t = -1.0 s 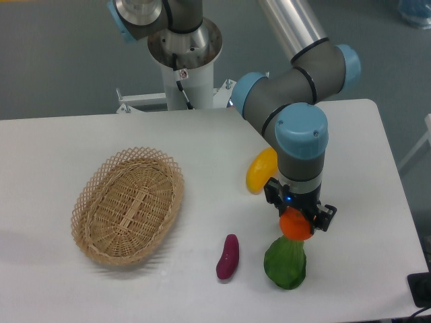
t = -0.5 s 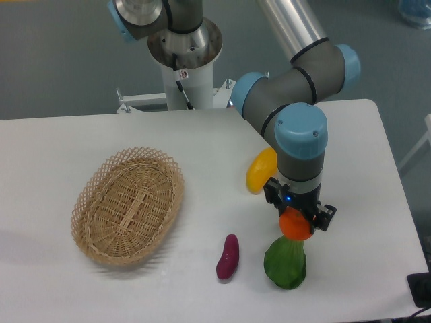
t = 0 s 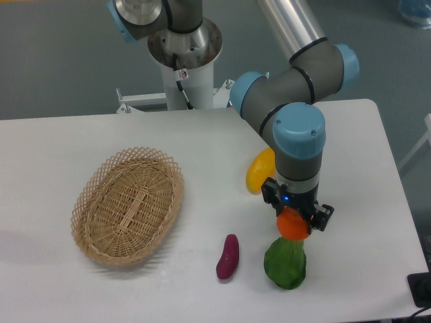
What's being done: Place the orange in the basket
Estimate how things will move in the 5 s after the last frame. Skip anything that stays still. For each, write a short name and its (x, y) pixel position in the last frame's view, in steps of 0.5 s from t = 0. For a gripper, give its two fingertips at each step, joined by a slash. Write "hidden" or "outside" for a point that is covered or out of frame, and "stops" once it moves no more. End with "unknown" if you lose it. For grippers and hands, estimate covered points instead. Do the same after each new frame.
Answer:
orange: (294, 223) (269, 225) (218, 223) (176, 222) (142, 214) (129, 224) stops
gripper: (307, 229)/(285, 217) (280, 231)/(259, 219) (228, 228)/(210, 215) (190, 230)/(173, 216) (152, 220)/(137, 205) (138, 221)/(119, 203) (138, 229)/(113, 207) (196, 236)/(163, 220) (273, 231)/(237, 215) (309, 232)/(272, 215) (318, 226)/(281, 210)

